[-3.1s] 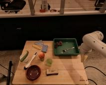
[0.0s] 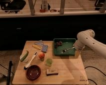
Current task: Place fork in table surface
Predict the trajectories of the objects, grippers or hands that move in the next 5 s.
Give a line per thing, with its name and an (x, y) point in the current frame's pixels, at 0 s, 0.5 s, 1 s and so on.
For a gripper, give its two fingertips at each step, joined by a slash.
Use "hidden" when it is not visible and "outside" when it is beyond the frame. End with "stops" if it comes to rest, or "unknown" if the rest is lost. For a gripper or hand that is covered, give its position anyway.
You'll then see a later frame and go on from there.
robot's right gripper: (76, 58)/(74, 47) (75, 57)/(73, 46) (75, 56)/(73, 46) (74, 56)/(72, 46) (74, 55)/(72, 46) (74, 55)/(72, 45) (74, 53)/(70, 44) (74, 52)/(69, 43) (72, 53)/(67, 45) (71, 53)/(66, 46) (72, 53)/(67, 47)

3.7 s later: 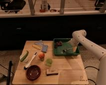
silver metal fork: (68, 49) (68, 49) (68, 49) (68, 49) (68, 49) (68, 49) (69, 49) (69, 50) (68, 52) (68, 53) (68, 55)
robot's right gripper: (73, 52)/(68, 44) (72, 53)/(66, 46) (71, 54)/(66, 47) (71, 53)/(68, 48) (70, 50)/(69, 49) (70, 50)/(70, 50) (70, 50)/(70, 50) (71, 49)/(70, 48) (70, 47)/(70, 46) (70, 47)/(70, 47) (71, 49)/(70, 49)

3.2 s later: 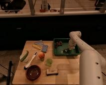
silver metal fork: (69, 49) (68, 51) (68, 52) (68, 54) (67, 55) (67, 57) (67, 59) (67, 60) (66, 62) (66, 63) (66, 65)
robot's right gripper: (70, 50)/(70, 50) (70, 47)/(70, 47) (70, 47)/(70, 46) (70, 48)/(69, 47) (71, 50)/(71, 50) (72, 52)/(71, 52) (71, 55)/(71, 54) (71, 57)/(71, 57) (70, 60)/(70, 59) (69, 62)/(68, 61) (68, 63)/(67, 63)

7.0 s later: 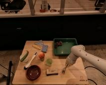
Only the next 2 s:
robot's right gripper: (67, 67)/(66, 67) (68, 68)/(66, 67) (68, 69)/(66, 67) (71, 70)/(63, 65) (73, 71)/(62, 64)

